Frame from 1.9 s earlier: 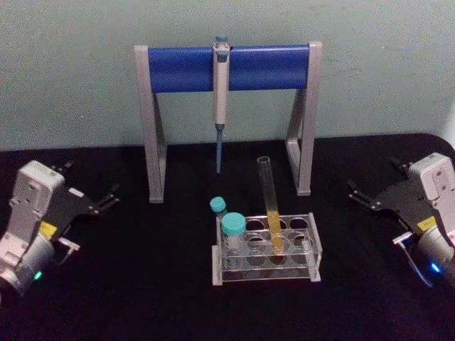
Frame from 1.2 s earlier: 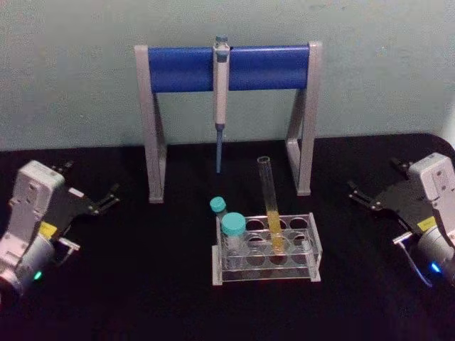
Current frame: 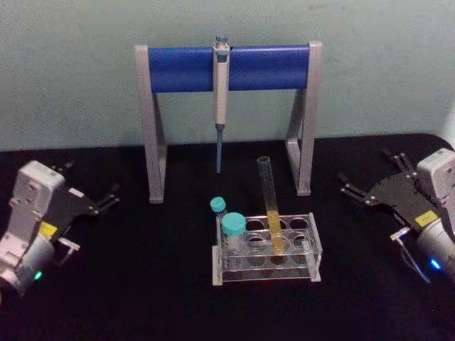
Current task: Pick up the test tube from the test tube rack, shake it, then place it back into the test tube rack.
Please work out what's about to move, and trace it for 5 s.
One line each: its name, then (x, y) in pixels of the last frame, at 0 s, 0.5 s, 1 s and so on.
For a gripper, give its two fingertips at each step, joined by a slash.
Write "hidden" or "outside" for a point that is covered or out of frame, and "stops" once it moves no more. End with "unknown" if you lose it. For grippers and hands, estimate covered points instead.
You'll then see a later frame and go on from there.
robot's right gripper: (344, 175)/(384, 150) (302, 172)/(338, 143) (275, 179)/(307, 148) (257, 187)/(287, 157) (250, 188)/(282, 160) (252, 189)/(285, 164) (253, 190)/(285, 165) (253, 191)/(285, 165) (253, 190)/(284, 166) (260, 184)/(277, 171) (266, 181)/(273, 175)

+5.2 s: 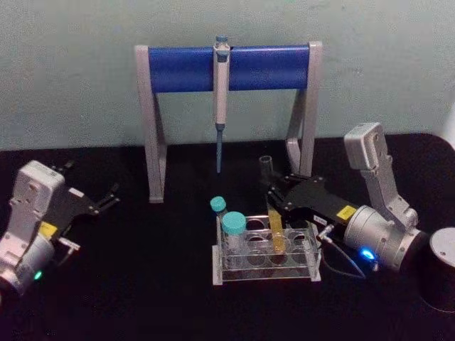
glass test tube with yellow liquid: (272, 205) (273, 203) (276, 192) (293, 167) (314, 145) (317, 147) (300, 155) (318, 172) (341, 161) (327, 147) (317, 154)
robot's right gripper: (266, 181)/(273, 175) (266, 181)/(273, 175) (271, 169)/(279, 163) (286, 138)/(295, 132) (317, 123)/(327, 117) (320, 124)/(329, 118) (293, 133)/(300, 127) (314, 152)/(321, 144) (349, 140)/(357, 133) (331, 121)/(339, 115) (297, 129)/(304, 122)

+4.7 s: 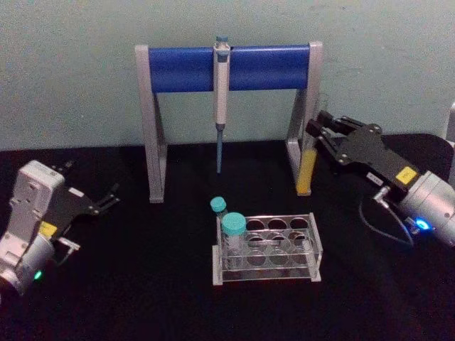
glass test tube with yellow liquid: (313, 143) (320, 160) (331, 170) (330, 155) (310, 157) (316, 166) (321, 168) (301, 166) (289, 173) (283, 178) (280, 185)
robot's right gripper: (312, 121)/(320, 114) (299, 139)/(305, 132) (337, 148)/(344, 140) (335, 130)/(343, 123) (309, 131)/(315, 124) (317, 152)/(323, 144) (328, 143)/(335, 135) (301, 144)/(307, 137) (291, 150)/(296, 142) (283, 157)/(289, 149) (278, 163)/(284, 156)

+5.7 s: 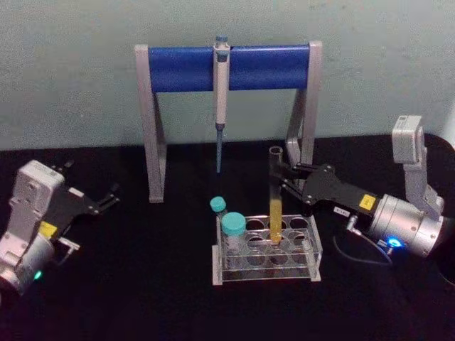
glass test tube with yellow liquid: (276, 195) (275, 199) (274, 203) stops
robot's right gripper: (273, 172)/(278, 165) (271, 177)/(277, 170) (271, 181)/(276, 174) (270, 183)/(275, 176) (270, 183)/(276, 176) (271, 183)/(276, 176) (265, 187)/(278, 170) (261, 194)/(283, 165) (266, 187)/(289, 157) (315, 148)/(354, 127) (328, 181)/(367, 167)

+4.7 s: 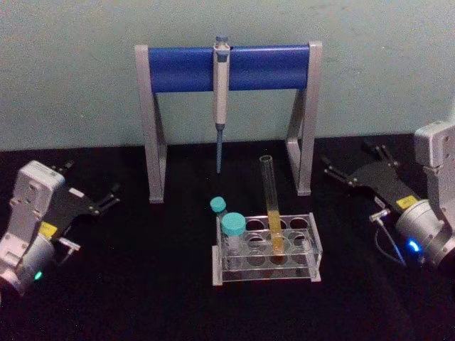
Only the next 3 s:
robot's right gripper: (326, 158)/(365, 142) (330, 184)/(369, 170) stops

